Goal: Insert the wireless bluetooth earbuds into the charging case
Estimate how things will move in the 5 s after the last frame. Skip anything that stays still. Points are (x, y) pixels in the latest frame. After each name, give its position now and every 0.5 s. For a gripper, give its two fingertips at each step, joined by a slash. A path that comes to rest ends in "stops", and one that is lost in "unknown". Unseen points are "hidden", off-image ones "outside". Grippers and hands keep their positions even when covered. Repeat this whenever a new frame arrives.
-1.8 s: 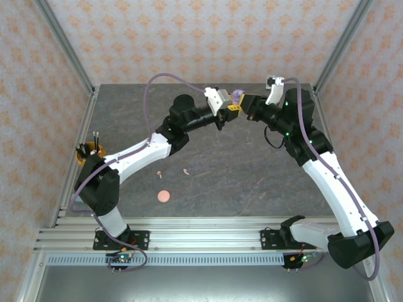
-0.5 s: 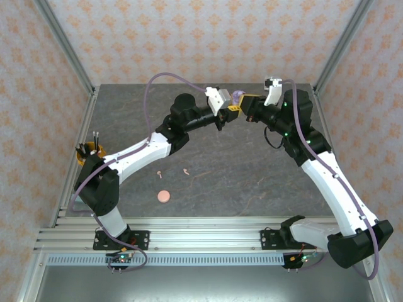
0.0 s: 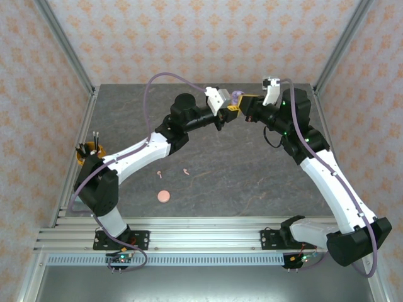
purple charging case: (237, 99) (237, 98) (239, 100) (241, 104) (243, 108) (244, 111) hidden hidden (238, 138) hidden (238, 138)
robot's left gripper: (240, 101)/(242, 105) (240, 101)/(242, 105) (241, 102)/(243, 106) (240, 107)/(243, 111) (244, 114)/(246, 118) (244, 115)/(247, 116) (242, 136)/(245, 135) (239, 140)/(243, 139) (228, 138)/(242, 135) (185, 116)/(205, 110) (115, 127)/(132, 111)
robot's right gripper: (239, 98)/(241, 98) (235, 101)/(242, 100) (247, 86)/(257, 87) (242, 76)/(248, 78) (236, 103)/(240, 104) (271, 111)/(278, 116) (267, 128)/(273, 132) (265, 132)/(272, 137) (261, 130)/(272, 138) (226, 146)/(241, 150) (171, 170)/(188, 168)

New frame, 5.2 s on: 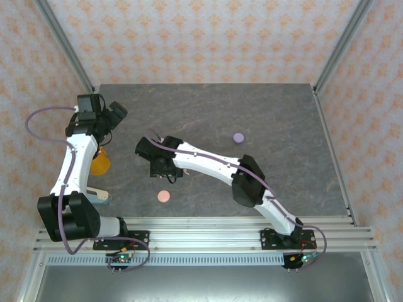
pink charging case: (164, 196) (164, 196) (164, 196) (164, 196) (178, 190) (196, 183) (215, 171) (227, 159) (232, 154) (232, 151) (231, 149)
robot's left gripper: (105, 129)/(121, 112) (104, 134)/(119, 116) (106, 136)/(121, 119) (106, 137)/(121, 120) (109, 139)/(123, 122) (116, 134)/(131, 118) (145, 135)/(161, 123) (182, 145)/(198, 138) (206, 152)/(220, 148) (214, 154)/(225, 150) (219, 156)/(228, 153)
robot's right gripper: (159, 173)/(175, 172) (159, 186)/(175, 188) (159, 194)/(174, 195) (159, 197)/(172, 198) (165, 196)/(176, 197) (189, 186)/(199, 187) (216, 168)/(225, 171) (226, 157)/(234, 161) (229, 151)/(237, 156) (229, 150)/(236, 155) (228, 146)/(235, 153)

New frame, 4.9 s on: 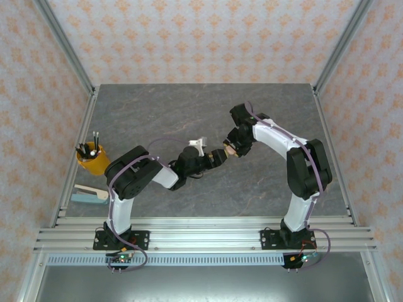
pink charging case: (231, 150) (231, 148) (231, 147) (230, 146) (229, 145) (227, 139) (223, 131) (220, 128) (216, 125) (215, 123) (215, 122)
robot's left gripper: (217, 157)/(227, 153) (223, 151)/(231, 148) (226, 150)/(233, 146) (228, 148)/(233, 145) (229, 146)/(231, 144) (228, 147)/(230, 146) (218, 124)/(221, 123) (216, 130)/(218, 130) (215, 126)/(217, 126) (213, 119)/(215, 119) (213, 121)/(215, 121)
robot's right gripper: (228, 147)/(235, 153) (228, 146)/(234, 152) (228, 144)/(234, 151) (227, 143)/(233, 150) (227, 142)/(232, 148) (241, 121)/(249, 135) (242, 120)/(250, 131) (224, 122)/(231, 127) (221, 124)/(227, 129) (229, 133)/(234, 138) (229, 115)/(234, 120)

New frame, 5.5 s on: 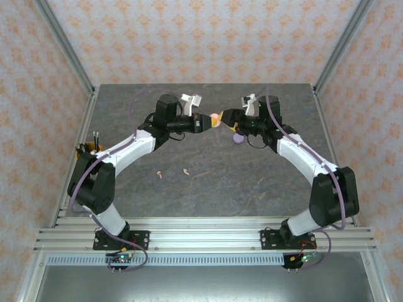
pink charging case: (214, 120) (212, 120) (212, 119) (215, 116) (218, 111) (219, 110) (219, 110) (219, 111) (219, 111) (222, 110) (223, 110)
robot's left gripper: (213, 122)/(215, 122) (210, 122)/(212, 122) (212, 122)/(213, 122) (214, 123)/(216, 123) (218, 111)/(220, 111) (218, 112)/(220, 112) (218, 112)/(220, 113) (218, 114)/(220, 114) (219, 113)/(221, 113) (217, 114)/(224, 115) (207, 106)/(218, 109)
robot's right gripper: (219, 118)/(225, 122) (217, 118)/(223, 123) (216, 119)/(221, 124) (232, 112)/(237, 118) (229, 117)/(232, 121) (228, 115)/(231, 118) (223, 112)/(226, 114) (223, 114)/(225, 116) (223, 114)/(224, 114) (225, 113)/(225, 113) (229, 110)/(229, 110)

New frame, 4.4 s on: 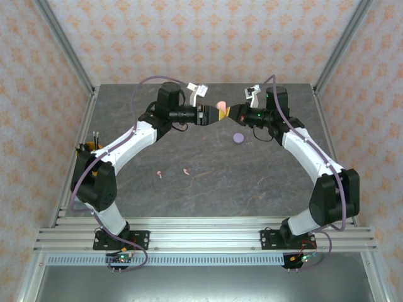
pink charging case: (221, 110) (224, 108) (219, 115) (214, 121) (210, 126) (210, 126) (210, 126) (212, 125) stops
robot's left gripper: (218, 114)/(224, 115) (209, 109)/(220, 111) (207, 113)/(215, 115) (208, 129)/(214, 129) (208, 135)/(211, 134) (209, 134)/(212, 134) (210, 133)/(212, 133) (211, 132)/(213, 132) (211, 130)/(213, 129) stops
robot's right gripper: (225, 113)/(225, 113) (229, 112)/(229, 112) (227, 115)/(227, 115) (219, 124)/(219, 124) (216, 126)/(216, 125) (215, 126)/(215, 126) (215, 126)/(216, 126) (217, 124)/(217, 124) (218, 123)/(218, 123) (218, 124)/(218, 124) (219, 118)/(227, 115)

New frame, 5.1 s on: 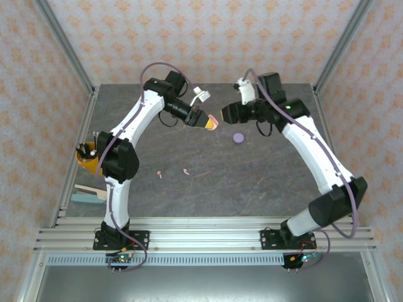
pink charging case: (212, 123) (197, 94) (176, 106) (156, 118) (154, 126) (156, 129) (157, 129) (158, 128) (159, 126) (161, 124) (177, 120)
pink earbud: (186, 172) (186, 172) (186, 172) (186, 172) (186, 172) (186, 172) (186, 172) (186, 172) (187, 172) (200, 171) hidden
robot's left gripper: (211, 127)/(212, 127) (197, 98)/(200, 100) (168, 97)/(172, 98) (156, 120)/(161, 121) (157, 128)/(161, 130) (159, 130)/(163, 132) (160, 130)/(164, 132) (161, 129)/(165, 131) (162, 128)/(165, 130) (164, 126)/(168, 128) (176, 123)/(179, 125)
robot's right gripper: (223, 114)/(233, 110) (233, 122)/(245, 124) (214, 146)/(226, 148) (192, 160)/(204, 161) (187, 167)/(198, 167) (182, 169)/(191, 168) (183, 170)/(190, 170) (184, 171)/(190, 170) (186, 170)/(189, 170) (199, 168)/(201, 168) (222, 134)/(225, 135)

